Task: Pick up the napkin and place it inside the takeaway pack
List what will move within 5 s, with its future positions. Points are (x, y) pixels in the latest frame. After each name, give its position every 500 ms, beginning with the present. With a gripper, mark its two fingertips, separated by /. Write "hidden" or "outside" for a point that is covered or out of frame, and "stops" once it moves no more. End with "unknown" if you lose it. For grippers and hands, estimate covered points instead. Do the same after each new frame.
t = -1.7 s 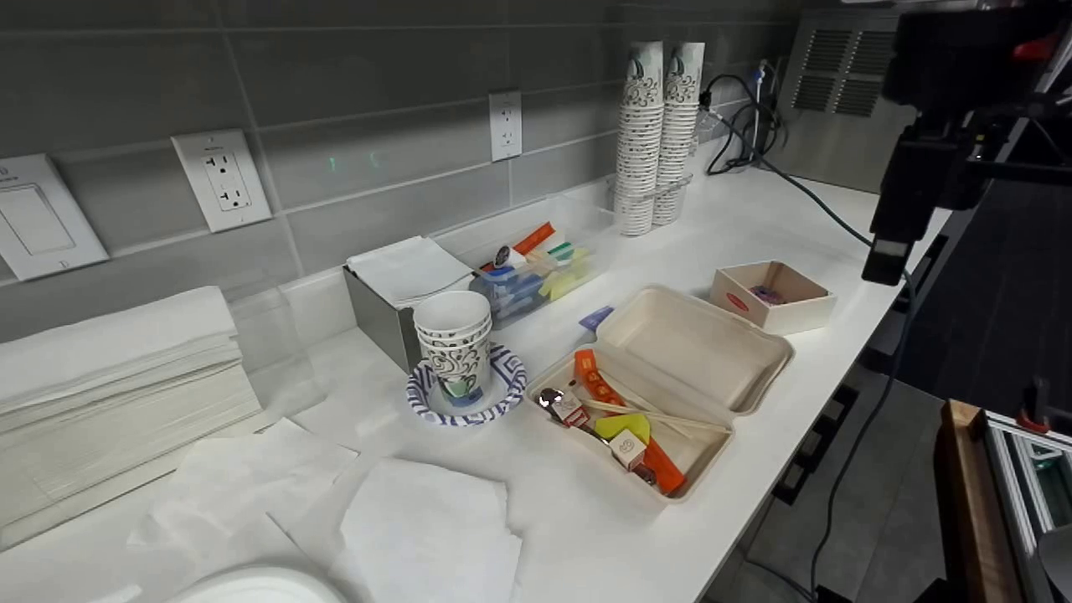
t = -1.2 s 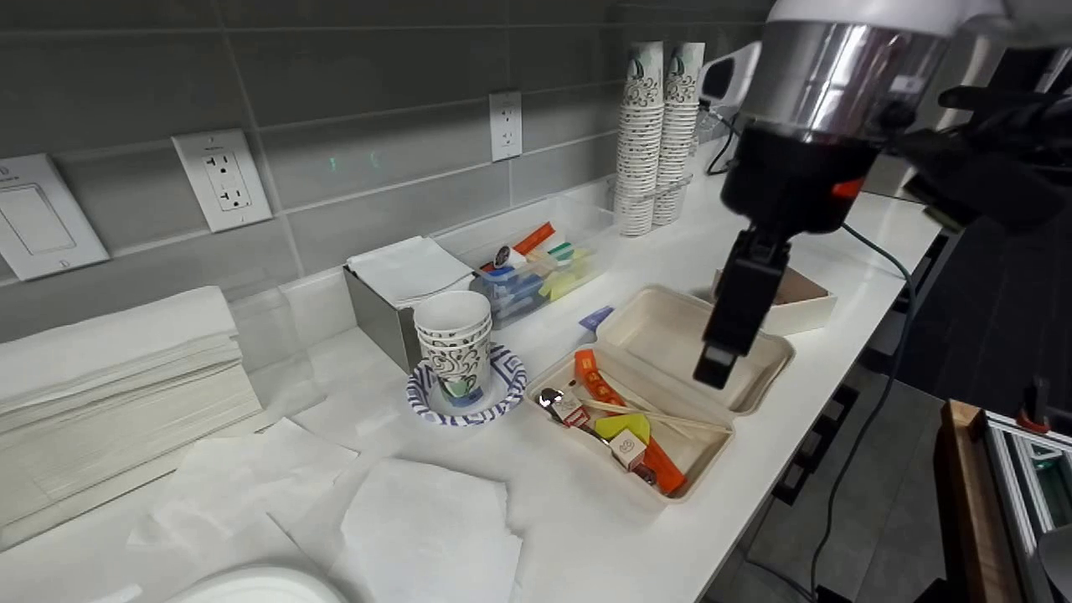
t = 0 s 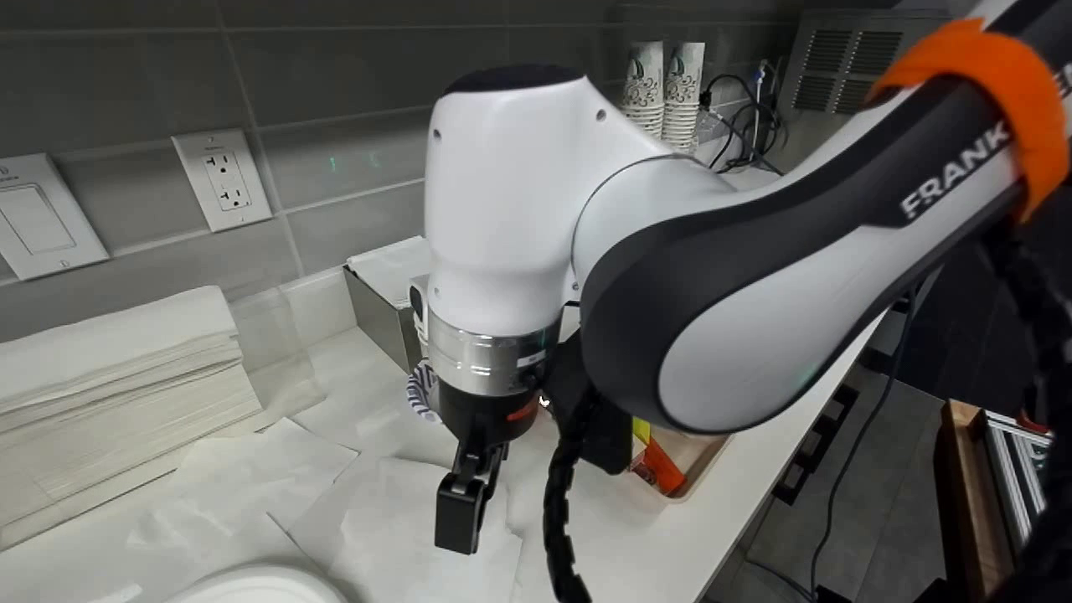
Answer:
white paper napkin: (432, 536) (430, 537) (438, 537) (501, 511) (597, 422) (675, 357) (690, 371) (664, 387) (643, 392) (630, 394) (618, 395)
gripper: (495, 456)/(467, 539) (438, 494)/(412, 583) (427, 510)/(418, 554) (489, 514)/(489, 516) (574, 412)/(574, 414) (662, 331)/(662, 332) (681, 360)/(681, 361) (655, 382)/(655, 383) (629, 393)/(628, 394) (612, 395)/(611, 396) (613, 395)/(601, 407)

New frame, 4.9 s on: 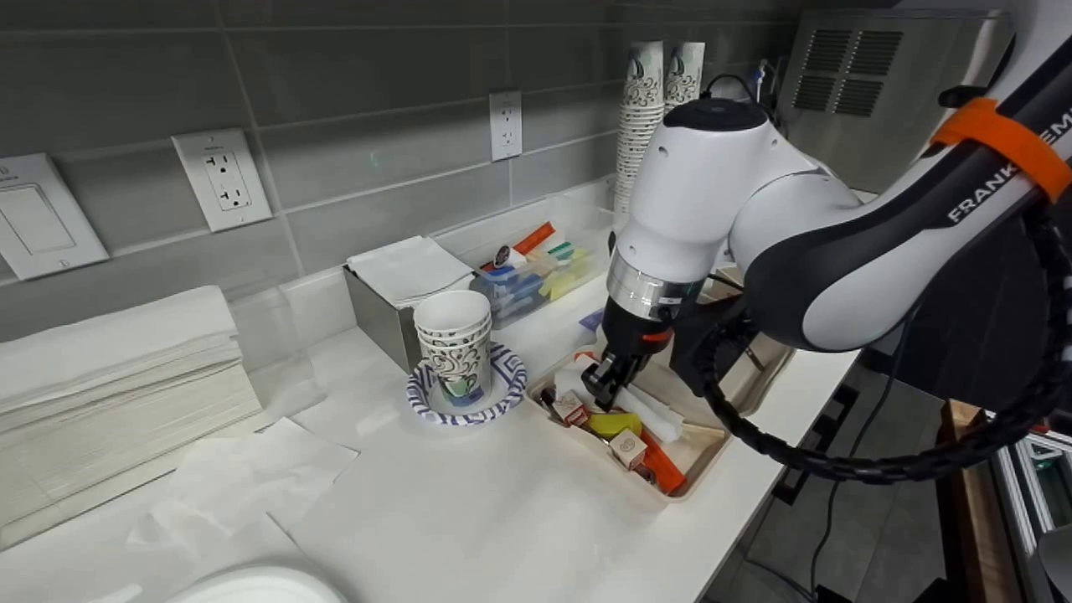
white paper napkin: (618, 395) (619, 393) (623, 388) (622, 386) (615, 388) (606, 392) (598, 396) (597, 400) (598, 399) (595, 396) (590, 430)
gripper: (612, 396)/(603, 406) (618, 378)/(584, 407) (624, 367)/(581, 401) (632, 367)/(602, 391) (641, 388)/(635, 393) (627, 401)/(627, 401) (605, 411)/(605, 411) (600, 419)/(600, 419) (629, 397)/(614, 417) (671, 317)/(639, 358) (700, 282)/(671, 326)

